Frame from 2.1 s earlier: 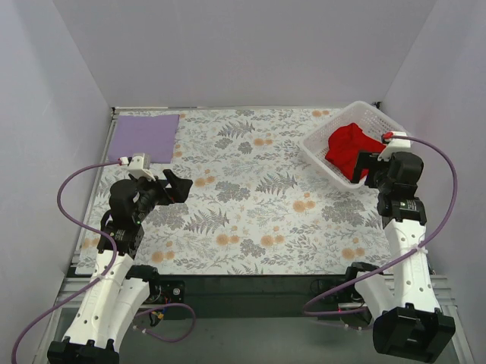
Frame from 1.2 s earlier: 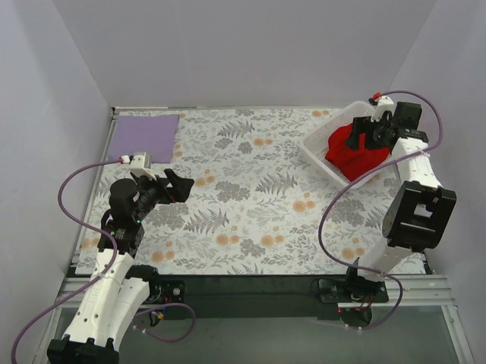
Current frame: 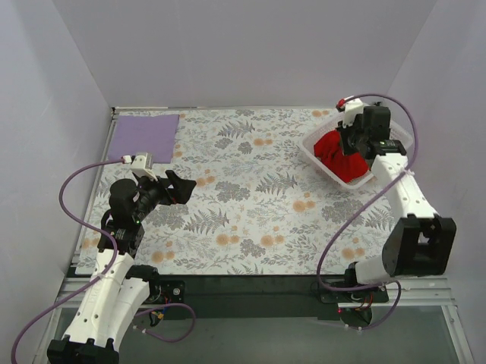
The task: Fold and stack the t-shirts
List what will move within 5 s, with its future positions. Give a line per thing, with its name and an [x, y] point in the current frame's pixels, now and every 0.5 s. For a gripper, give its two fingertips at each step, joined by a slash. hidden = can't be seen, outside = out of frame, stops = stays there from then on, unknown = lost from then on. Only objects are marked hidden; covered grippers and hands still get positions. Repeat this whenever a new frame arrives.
red t-shirt: [342, 155] [314, 143] [293, 169] [277, 194] [266, 218] [263, 225] stops
white plastic basket: [356, 145] [356, 145] [356, 145] [356, 145] [356, 145] [358, 145] [358, 144] [369, 152] [368, 156] [367, 153] [363, 137]
robot's right gripper: [341, 142]/[341, 142] [320, 103]/[321, 103] [290, 149]/[290, 149] [286, 158]/[287, 151] [299, 165]/[317, 145] [304, 162]/[322, 150] [312, 169]/[315, 165] [347, 198]/[357, 177] [320, 165]/[338, 152] [323, 155]/[337, 154] [326, 145]/[330, 144]

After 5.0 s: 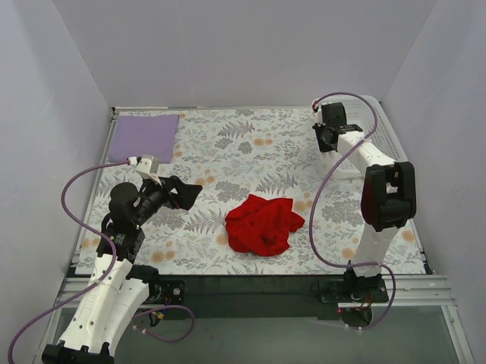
red t-shirt: [263, 225] [263, 225] [263, 225] [263, 225] [263, 225] [263, 223] [263, 219] [264, 178] [274, 151] [273, 152] [272, 140]
white plastic basket: [362, 137] [369, 127] stops
robot's left gripper: [189, 188]/[200, 178] [190, 189]/[201, 178] [208, 199]/[216, 189] [240, 216]/[251, 210] [252, 213]/[252, 213] [253, 207]/[253, 207] [247, 195]/[247, 195] [208, 125]/[208, 125] [182, 83]/[182, 83] [146, 71]/[146, 71] [206, 32]/[206, 32]
robot's right gripper: [326, 147]/[329, 146] [333, 138]/[342, 136] [304, 160]/[322, 137] [302, 223]/[310, 200] [298, 207]/[305, 191] [289, 205]/[295, 193] [290, 188]/[290, 188] [342, 115]/[342, 115] [404, 62]/[404, 62] [431, 40]/[431, 40] [366, 20]/[366, 20]

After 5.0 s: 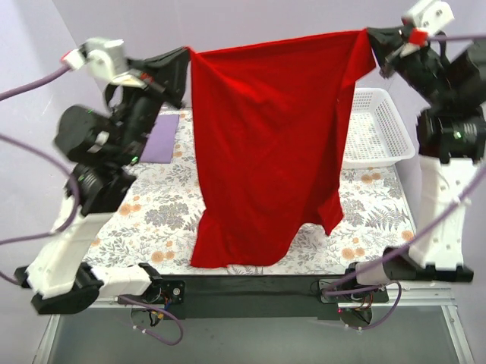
red t-shirt: [271, 144] [281, 78] [248, 186] [251, 201] [251, 201] [251, 201] [251, 201] [250, 200] [244, 195] stops
robot's left gripper: [197, 49]/[197, 49] [201, 17]/[201, 17] [221, 221]/[223, 219] [207, 208]/[219, 199] [221, 148]/[232, 138] [239, 143]/[249, 136] [246, 142]/[248, 140] [239, 139]/[239, 139] [209, 126]/[214, 119] [164, 157]/[175, 141] [164, 183]/[174, 167]
robot's right gripper: [367, 26]/[367, 26] [398, 12]/[398, 12] [339, 199]/[343, 192] [324, 225]/[336, 196] [311, 220]/[321, 200] [313, 213]/[324, 194] [313, 212]/[324, 194] [313, 212]/[324, 196] [300, 223]/[306, 204] [272, 276]/[258, 256] [262, 285]/[258, 281]

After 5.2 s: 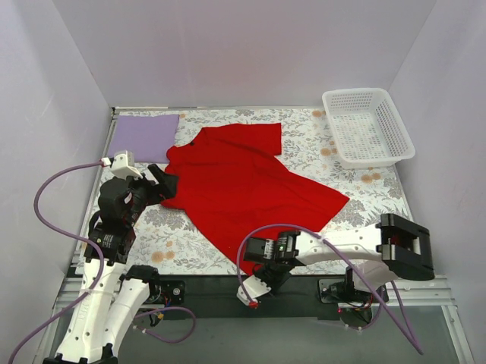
red t-shirt: [244, 195] [247, 196] [251, 196] [251, 196] [251, 196] [249, 202] [247, 210] [245, 219] [244, 224] [241, 228] [241, 228]
robot's left gripper: [165, 185]/[174, 168] [180, 195]/[187, 176] [186, 213]/[191, 192] [182, 217]/[187, 200] [182, 210]/[183, 207] [186, 209]/[186, 209] [185, 227]/[185, 227] [181, 236]/[181, 236] [182, 244]/[183, 232] [190, 203]/[194, 186] [188, 187]/[199, 167]
robot's right gripper: [272, 283]/[272, 283] [314, 276]/[308, 269] [309, 241]/[309, 212] [304, 215]/[316, 193] [305, 215]/[317, 193] [306, 214]/[318, 192] [308, 212]/[321, 191] [310, 211]/[324, 190] [311, 210]/[325, 190] [313, 210]/[327, 192] [317, 206]/[333, 192]

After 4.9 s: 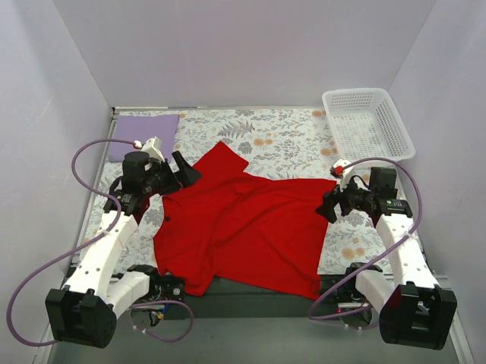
robot's left gripper: [190, 186]/[199, 165] [185, 195]/[198, 179] [186, 191]/[199, 176] [187, 192]/[200, 176] [188, 192]/[200, 177] [188, 193]/[201, 177] [188, 193]/[201, 177] [188, 193]/[201, 177] [188, 192]/[201, 177] [188, 193]/[201, 177] [192, 167]/[205, 151]
robot's right gripper: [316, 209]/[332, 193] [321, 196]/[341, 186] [324, 192]/[344, 181] [330, 188]/[344, 181] [332, 185]/[341, 181] [330, 182]/[338, 178] [331, 182]/[335, 179] [332, 183]/[332, 183] [328, 181]/[328, 181] [326, 179]/[326, 179] [324, 181]/[324, 181]

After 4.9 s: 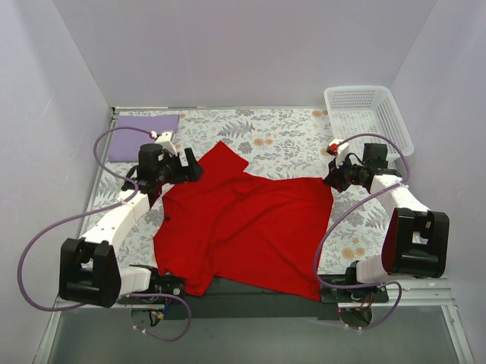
robot's left gripper: [190, 178]/[203, 163] [197, 157]/[211, 141] [201, 150]/[214, 135] [204, 145]/[217, 130] [209, 140]/[221, 126] [215, 142]/[224, 130] [216, 146]/[225, 136] [220, 145]/[226, 140] [221, 145]/[226, 142] [223, 145]/[226, 144] [226, 145]/[226, 145]

